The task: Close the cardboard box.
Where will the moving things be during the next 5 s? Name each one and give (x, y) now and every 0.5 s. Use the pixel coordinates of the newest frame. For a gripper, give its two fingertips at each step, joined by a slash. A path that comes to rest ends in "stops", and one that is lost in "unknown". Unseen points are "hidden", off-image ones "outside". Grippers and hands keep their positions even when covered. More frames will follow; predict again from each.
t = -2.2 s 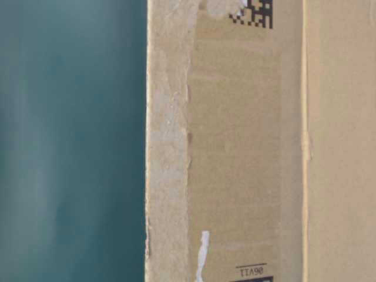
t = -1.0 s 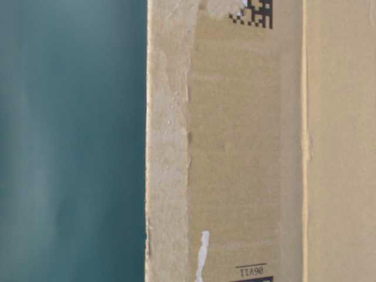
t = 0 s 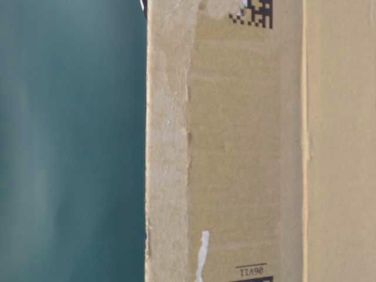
cardboard box: (261, 141) (261, 141) (261, 141) (261, 141) (261, 141) (261, 141) (261, 141) (261, 141) (261, 141) (263, 141) (287, 142)
left gripper: outside outside (226, 185)/(226, 185) (232, 162)/(232, 162) (238, 133)/(238, 133) (245, 103)/(245, 103) (247, 97)/(247, 97) stops
right gripper: outside outside outside outside outside outside outside outside outside (193, 18)/(200, 17) (239, 39)/(246, 36)

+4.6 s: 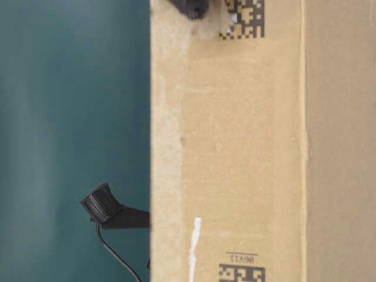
cardboard box: (264, 141) (292, 142) (289, 143) (286, 145) (286, 145) (286, 145) (285, 145) (283, 145) (282, 145) (286, 144) (294, 144)
left gripper: (247, 97)/(247, 97) (247, 97)/(247, 97) (234, 111)/(232, 110) (222, 125)/(218, 123) (210, 137)/(206, 135) (198, 148)/(195, 146) (189, 160)/(186, 158) (192, 169)/(189, 168) (195, 179)/(193, 178) (208, 189)/(205, 187) (225, 199)/(222, 195)
right gripper: (193, 18)/(200, 17) (249, 43)/(256, 41) (259, 52)/(266, 50) (267, 59)/(274, 56) (267, 59)/(274, 57) (267, 60)/(274, 57) (266, 60)/(273, 58) (265, 62)/(272, 59) (264, 63)/(271, 61) (260, 66)/(267, 63) (254, 70)/(261, 67)

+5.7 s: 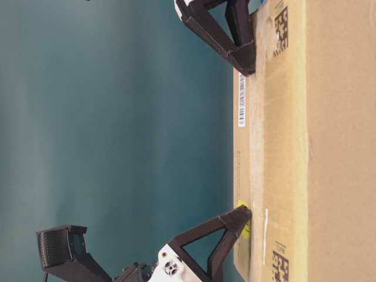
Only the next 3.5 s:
left gripper: (250, 212)/(246, 207) (236, 217)/(231, 212) (215, 255)/(204, 251) (256, 251)/(247, 246) stops

